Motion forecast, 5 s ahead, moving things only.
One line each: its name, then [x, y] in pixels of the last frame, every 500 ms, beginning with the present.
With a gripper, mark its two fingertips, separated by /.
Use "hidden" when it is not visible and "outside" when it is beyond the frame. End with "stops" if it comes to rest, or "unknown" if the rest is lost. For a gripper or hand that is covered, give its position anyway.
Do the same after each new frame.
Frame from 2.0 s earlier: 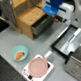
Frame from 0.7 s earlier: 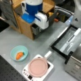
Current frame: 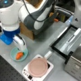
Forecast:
gripper: [12, 41]/[19, 48] [12, 44]/[20, 51] [13, 45]/[21, 51] [15, 46]/[22, 52] [15, 47]/[23, 53] [15, 50]/[23, 55] [16, 50]/[23, 56] [16, 50]/[23, 56] [16, 51]/[24, 56] [17, 52]/[24, 57] [21, 54]/[24, 56]

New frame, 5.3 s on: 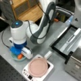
orange toy carrot: [21, 55] [20, 55] [19, 56] [18, 55] [18, 54] [24, 55] [31, 60] [32, 62] stops
gripper: [21, 53]/[24, 56] [20, 53]/[23, 56] [20, 53]/[23, 55] [18, 53]/[21, 55] [18, 51]/[21, 53] [24, 50]/[27, 53] [33, 57]/[36, 60] stops

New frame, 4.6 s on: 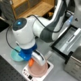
orange toy carrot: [32, 62] [32, 62] [32, 62] [34, 64] [36, 67] [37, 68] [38, 68] stops
gripper: [33, 57]/[36, 60] [33, 57]/[36, 60] [33, 58]/[37, 60] [35, 59]/[38, 62] [36, 63]/[40, 66] [37, 63]/[40, 66] [34, 61]/[42, 68] [34, 60]/[42, 67] [31, 55]/[40, 62] [27, 51]/[35, 57] [19, 44]/[27, 48]

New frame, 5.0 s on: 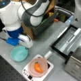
gripper: [19, 44]/[27, 48] [16, 42]/[23, 44] [12, 42]/[19, 44] [11, 42]/[18, 45] [11, 42]/[18, 45] [11, 43]/[18, 45] [11, 42]/[18, 45] [11, 43]/[18, 45] [12, 46]/[18, 48] [12, 47]/[18, 50] [12, 51]/[19, 53]

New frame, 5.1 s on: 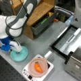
teal bowl: [19, 54] [19, 54] [20, 53] [21, 49] [22, 44] [24, 44] [31, 41] [37, 39] [43, 37] [48, 35] [56, 32]
gripper: [12, 51]/[19, 53] [14, 51]/[17, 52] [15, 51]/[15, 51] [16, 47]/[16, 47] [17, 42]/[17, 42] [19, 41]/[19, 42] [25, 39]/[25, 39] [31, 37]/[31, 37] [37, 34]/[37, 34] [41, 31]/[42, 31] [49, 28]/[50, 28]

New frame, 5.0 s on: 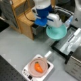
teal bowl: [56, 32] [64, 32] [68, 34] [72, 36] [75, 38] [75, 39] [76, 40] stops
gripper: [49, 28]/[50, 28] [57, 28]/[57, 28] [63, 32]/[63, 32] [66, 32]/[67, 32] [67, 33]/[67, 33] [69, 34]/[69, 34] [67, 33]/[71, 35] [64, 31]/[74, 35] [61, 27]/[71, 31] [53, 27]/[62, 31] [41, 35]/[51, 40]

